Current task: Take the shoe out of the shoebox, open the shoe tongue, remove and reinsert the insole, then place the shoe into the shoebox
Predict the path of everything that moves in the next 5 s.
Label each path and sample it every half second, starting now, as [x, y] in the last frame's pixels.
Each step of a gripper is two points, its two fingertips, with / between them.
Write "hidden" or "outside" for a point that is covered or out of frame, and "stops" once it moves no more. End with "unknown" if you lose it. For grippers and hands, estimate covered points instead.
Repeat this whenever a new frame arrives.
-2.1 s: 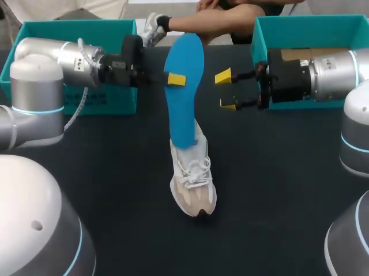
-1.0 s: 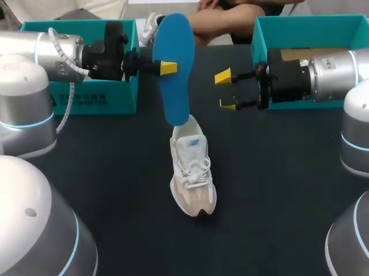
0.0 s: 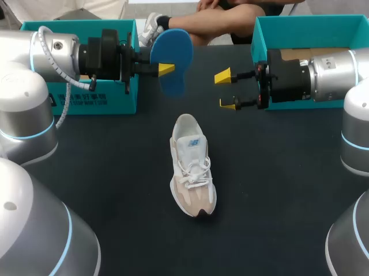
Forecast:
black and blue insole: [172, 60] [170, 61] [167, 62] [165, 71] [165, 75] [167, 74] [173, 79] [178, 78] [183, 76] [188, 74] [190, 75]
robot's left gripper: [174, 66]/[174, 68] [170, 65]/[170, 67] [170, 65]/[170, 67] [168, 73]/[167, 75] [168, 77]/[168, 79] [169, 79]/[169, 80] [174, 83]/[174, 85] [184, 80]/[184, 81] [189, 78]/[188, 79] [190, 78]/[190, 79] [193, 78]/[193, 79]
robot's right gripper: [215, 84]/[220, 104] [215, 84]/[220, 104] [215, 84]/[220, 104] [215, 84]/[220, 104] [215, 84]/[220, 104] [215, 84]/[220, 104] [206, 84]/[211, 104] [193, 81]/[198, 101] [190, 87]/[192, 95] [188, 87]/[190, 94] [188, 88]/[189, 93]

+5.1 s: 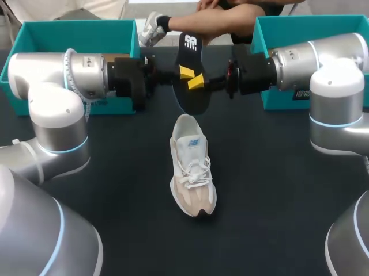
black and blue insole: [191, 75] [190, 75] [194, 66] [197, 59] [197, 60] [195, 62] [192, 71] [191, 77] [190, 85] [188, 89] [187, 94]
robot's left gripper: [193, 78]/[193, 79] [192, 76]/[191, 84] [173, 67]/[170, 99] [160, 79]/[160, 112] [162, 83]/[162, 116] [164, 105]/[159, 135] [166, 121]/[159, 150] [164, 127]/[159, 155] [166, 127]/[162, 155] stops
robot's right gripper: [188, 89]/[189, 91] [187, 90]/[188, 91] [192, 84]/[192, 85] [193, 83]/[193, 83] [194, 85]/[194, 85] [190, 90]/[190, 89] [188, 100]/[189, 99] [189, 102]/[189, 101] [186, 114]/[186, 113] [185, 117]/[185, 116] [185, 119]/[185, 119]

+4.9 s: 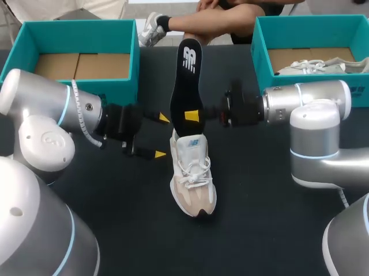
black and blue insole: [187, 93] [187, 101] [189, 114] [190, 116] [189, 117] [187, 117] [188, 125] [188, 127] [186, 131] [187, 142] [187, 145]
robot's right gripper: [185, 118]/[185, 117] [185, 126]/[186, 126] [188, 139]/[188, 139] [190, 143]/[190, 143] [188, 138]/[188, 136] [187, 130]/[187, 128] [188, 140]/[188, 140] [188, 137]/[188, 135] [185, 132]/[185, 131] [187, 144]/[187, 143] [183, 132]/[183, 131]

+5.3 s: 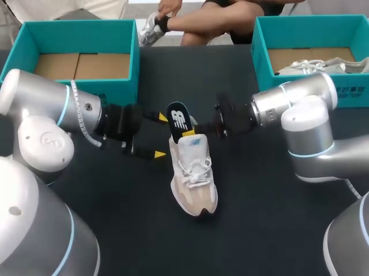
black and blue insole: [186, 148] [187, 149] [189, 154] [191, 159] [191, 160] [192, 163] stops
robot's right gripper: [183, 139]/[183, 139] [185, 143]/[185, 141] [181, 134]/[182, 133] [186, 145]/[187, 144] [183, 137]/[183, 134] [183, 137]/[183, 137] [186, 144]/[186, 144] [182, 138]/[183, 135] [178, 129]/[179, 124] [176, 112]/[177, 107] [195, 105]/[197, 102]

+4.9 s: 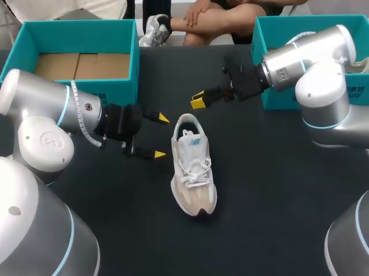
robot's left gripper: [167, 127]/[164, 155] [168, 127]/[164, 156] [153, 121]/[148, 151] [132, 105]/[125, 134] [114, 94]/[108, 123] [108, 92]/[103, 121] stops
robot's right gripper: [192, 108]/[193, 104] [204, 106]/[204, 106] [207, 107]/[207, 107] [207, 107]/[207, 107] [206, 109]/[206, 109] [204, 110]/[204, 110] [204, 114]/[204, 114] [200, 129]/[200, 129] [198, 131]/[198, 131] [190, 140]/[190, 140] [190, 147]/[190, 147]

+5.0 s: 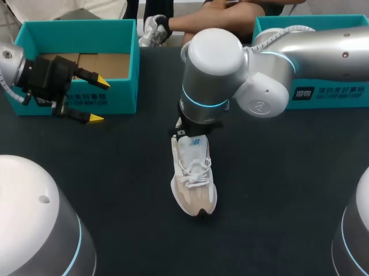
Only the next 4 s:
robot's right gripper: [190, 147]/[190, 147] [188, 144]/[188, 144] [186, 136]/[186, 136] [184, 143]/[184, 143] [192, 147]/[192, 147] [195, 147]/[195, 147] [198, 145]/[198, 145] [199, 146]/[199, 146] [195, 150]/[195, 150]

